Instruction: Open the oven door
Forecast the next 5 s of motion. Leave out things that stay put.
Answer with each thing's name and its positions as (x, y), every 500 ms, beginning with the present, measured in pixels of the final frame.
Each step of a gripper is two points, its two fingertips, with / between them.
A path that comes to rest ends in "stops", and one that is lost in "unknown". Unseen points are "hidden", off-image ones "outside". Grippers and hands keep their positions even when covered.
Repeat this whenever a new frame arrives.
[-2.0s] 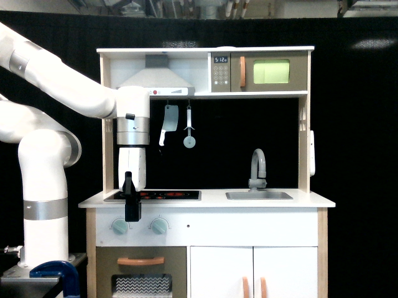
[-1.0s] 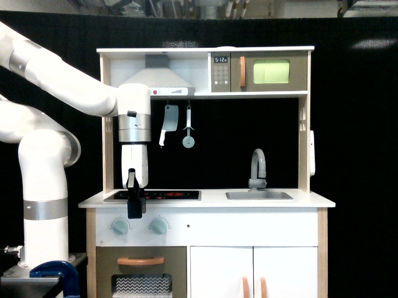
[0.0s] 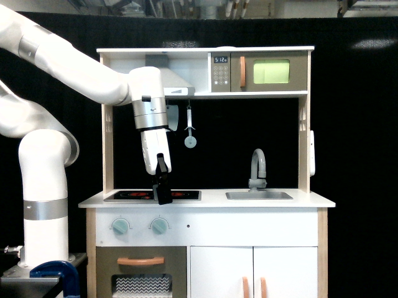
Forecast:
gripper: (160, 196)/(168, 201) (179, 183)/(197, 187) (192, 170)/(220, 173) (196, 161)/(229, 164) (202, 152)/(236, 155) (206, 145)/(239, 147) (208, 140)/(241, 142) (209, 134)/(243, 137) (213, 120)/(246, 122) (221, 100)/(252, 102) (226, 86)/(255, 88)

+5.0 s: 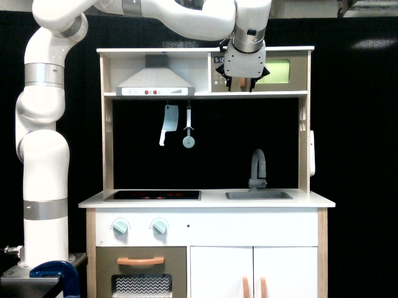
brown microwave oven door: (269, 71) (269, 71) (269, 71) (269, 71) (271, 71) (273, 71) (275, 70) (278, 69) stops
gripper: (226, 86)/(255, 88) (229, 76)/(257, 78) (230, 72)/(257, 74) (230, 73)/(257, 75) (240, 76)/(246, 77) (249, 76)/(249, 76) (254, 74)/(254, 74) (260, 71)/(260, 71) (266, 71)/(266, 71) (269, 71)/(269, 71) (259, 68)/(282, 69)

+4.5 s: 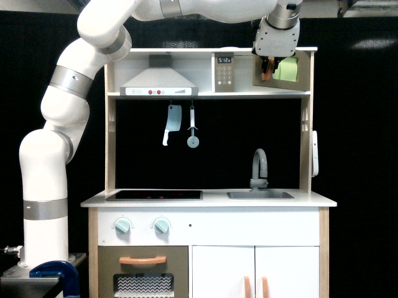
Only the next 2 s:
gripper: (269, 71)/(269, 71) (259, 68)/(282, 69) (256, 67)/(286, 69) (245, 68)/(277, 69) (232, 66)/(267, 68)

